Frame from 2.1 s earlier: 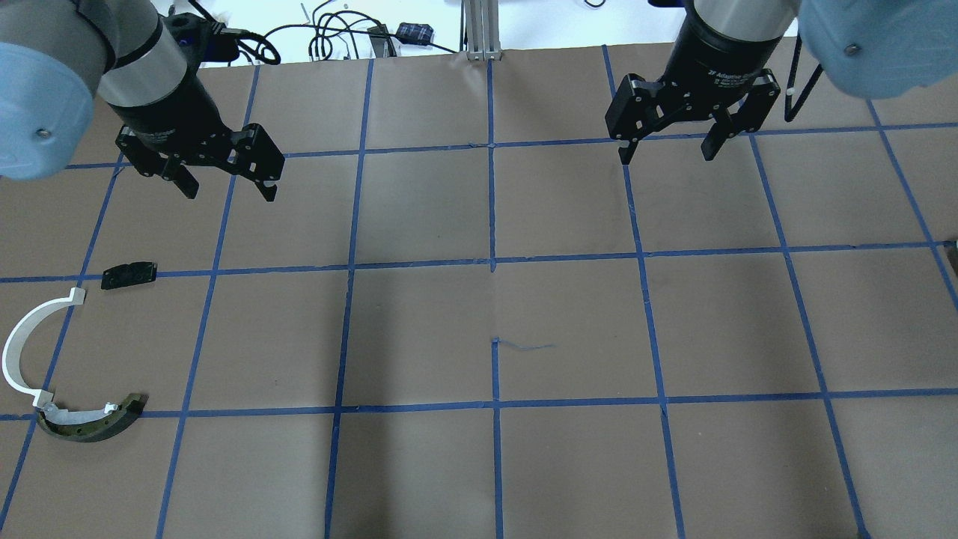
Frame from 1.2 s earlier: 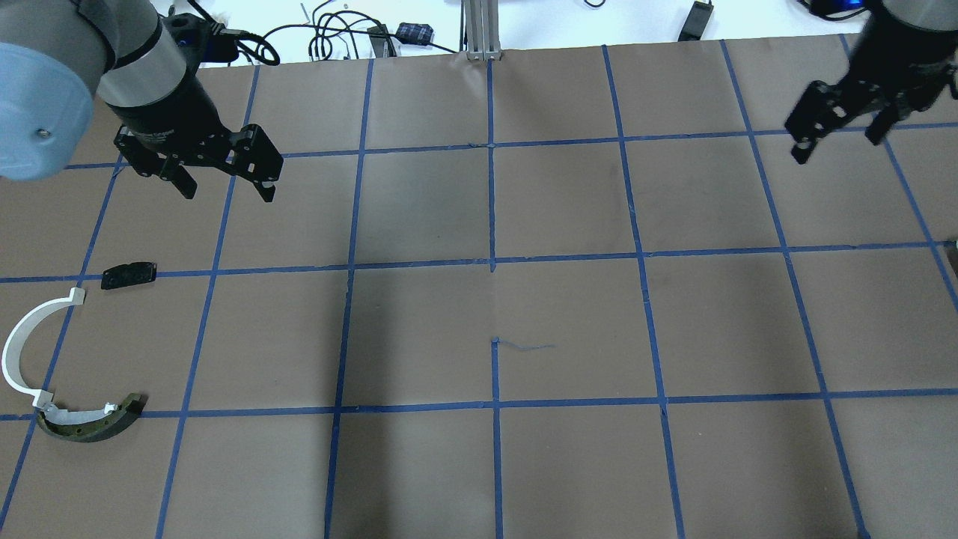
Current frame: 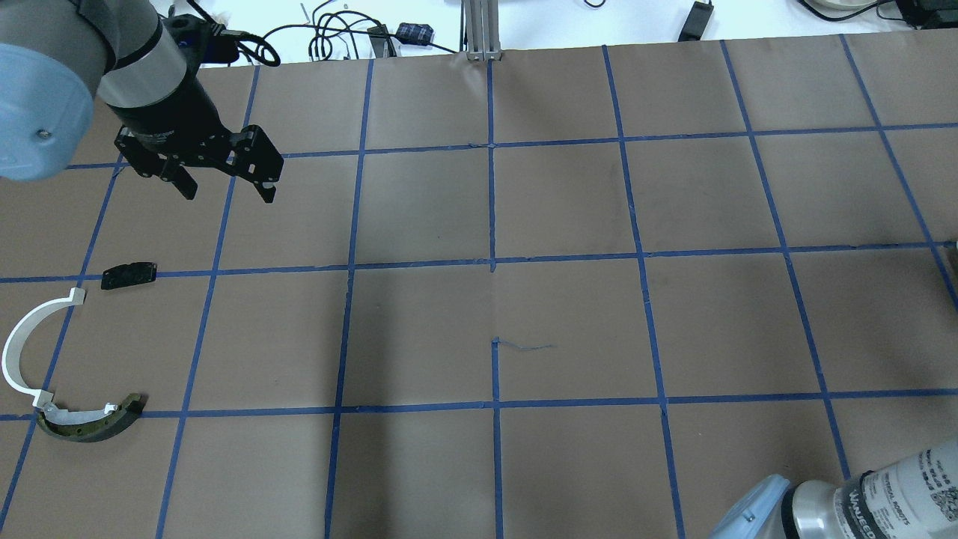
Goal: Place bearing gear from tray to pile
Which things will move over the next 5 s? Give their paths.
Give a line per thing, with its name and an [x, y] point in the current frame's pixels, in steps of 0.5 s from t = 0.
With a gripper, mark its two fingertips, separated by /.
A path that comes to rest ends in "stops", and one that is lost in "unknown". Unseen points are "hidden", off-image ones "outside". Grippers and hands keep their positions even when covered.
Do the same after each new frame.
small black bearing gear: hidden hidden hidden hidden hidden hidden hidden hidden [687, 210] [572, 232] hidden
robot's right gripper: outside outside outside outside outside outside outside [901, 204]/[905, 194] [684, 204]/[694, 198] [500, 258]/[512, 255] [454, 287]/[475, 284]

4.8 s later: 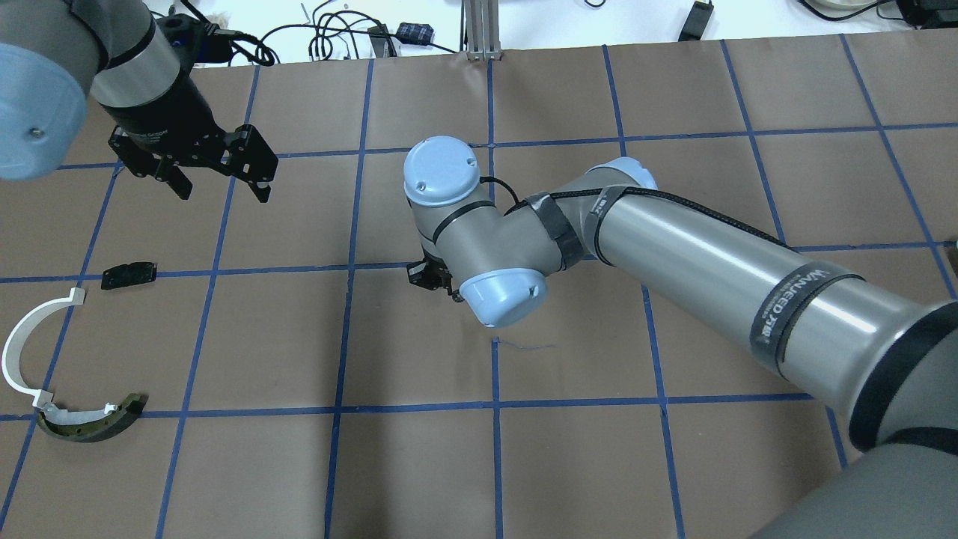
small black bearing gear: hidden hidden [455, 302] [455, 302] [455, 302] [455, 302] [455, 302] [455, 302] [454, 302] [426, 286] [354, 252]
robot's left gripper: [190, 193]/[262, 195] [191, 191]/[263, 194] [223, 199]/[292, 202] [330, 232]/[392, 240] [397, 256]/[451, 264] [419, 269]/[470, 281] [437, 282]/[483, 295] [436, 290]/[480, 304] [441, 300]/[471, 309] [441, 306]/[454, 310] [349, 244]/[362, 247]
robot's right gripper: [457, 292]/[470, 289] [500, 227]/[549, 227] [724, 174]/[788, 181] [954, 232]/outside outside outside outside outside outside outside [757, 188]/[773, 187]

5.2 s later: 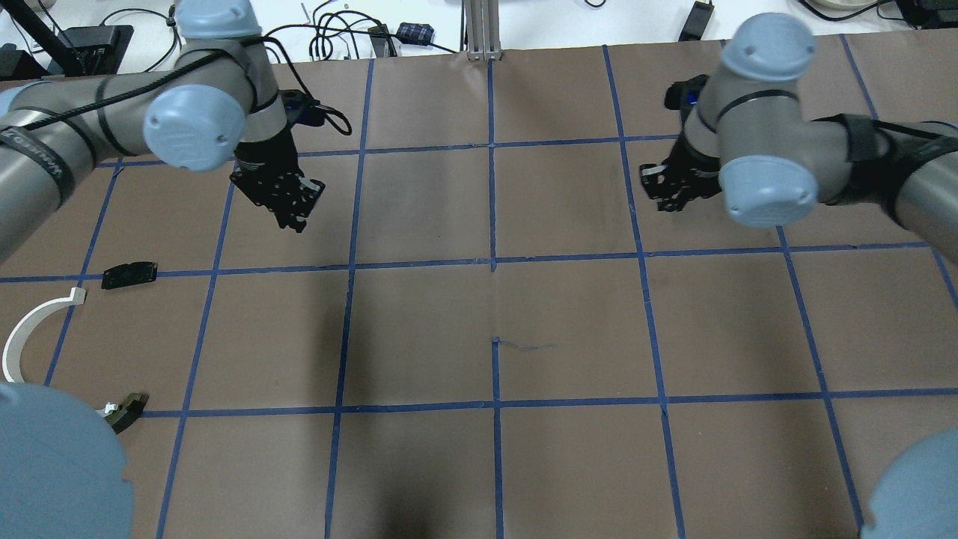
small black bearing gear: [290, 225] [200, 238] [119, 277] [96, 319] [92, 332] [93, 340] [99, 341] [99, 341] [99, 341] hidden hidden
small black bearing gear: [669, 207] [488, 276] [458, 310] stops
robot's left gripper: [284, 225]/[298, 228] [197, 236]/[210, 238] [119, 280]/[131, 282] [93, 319]/[105, 321] [86, 336]/[98, 337] [80, 339]/[99, 340] [66, 305]/[116, 307] [181, 222]/[235, 226] [319, 216]/[373, 222] [407, 259]/[461, 266] [422, 297]/[474, 305]
robot's right gripper: [661, 207]/[676, 207] [482, 277]/[496, 278] [454, 290]/[478, 292] [554, 185]/[617, 182] [646, 106]/[727, 95] [650, 132]/[735, 114] [655, 156]/[732, 143] stops

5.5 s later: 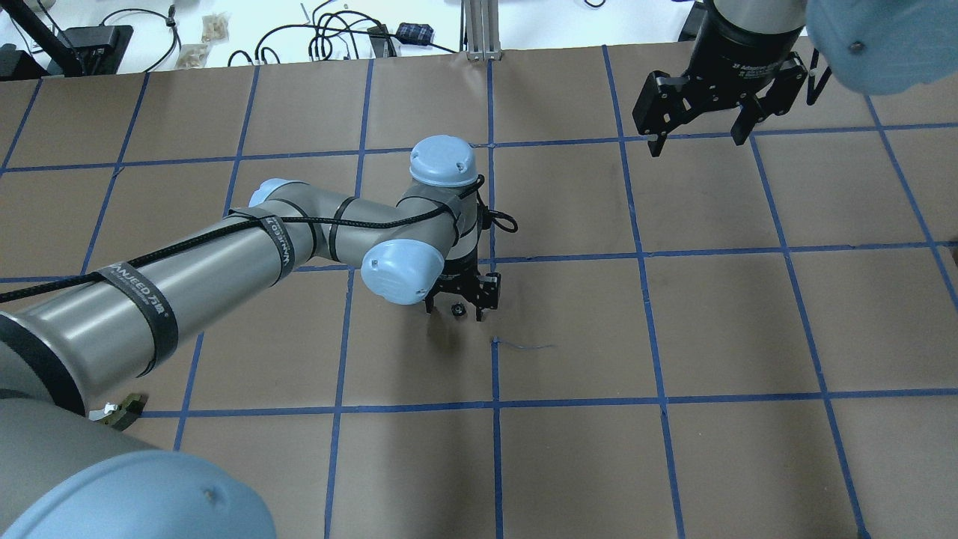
small black bearing gear: [458, 310] [456, 306] [449, 299] [370, 248] [198, 250] [97, 308] [94, 326] [100, 328] [106, 331] [111, 332] [114, 332]
robot's left gripper: [429, 307]/[478, 315] [443, 314]/[467, 318] [443, 304]/[460, 306] [364, 257]/[382, 257] [190, 252]/[209, 251] [94, 316]/[112, 313] [92, 335]/[109, 331] [95, 335]/[113, 331] [98, 335]/[115, 331] [93, 335]/[120, 329] [80, 321]/[122, 312]

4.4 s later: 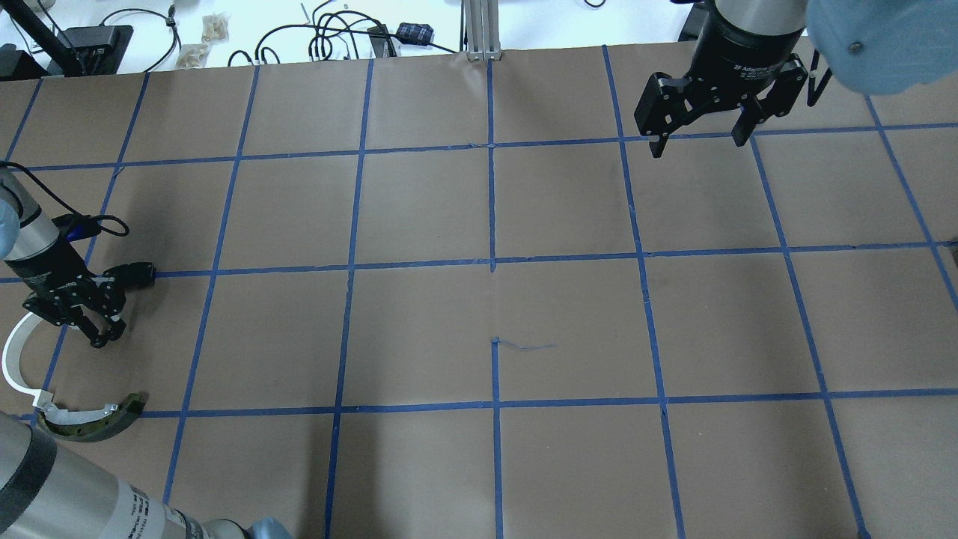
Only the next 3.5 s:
robot's left gripper: [97, 335]/[118, 330] [83, 329]/[121, 320] [71, 259]/[129, 254] [69, 188]/[138, 187] [152, 171]/[227, 172] [183, 182]/[259, 178] [232, 198]/[302, 192] [223, 200]/[293, 197]

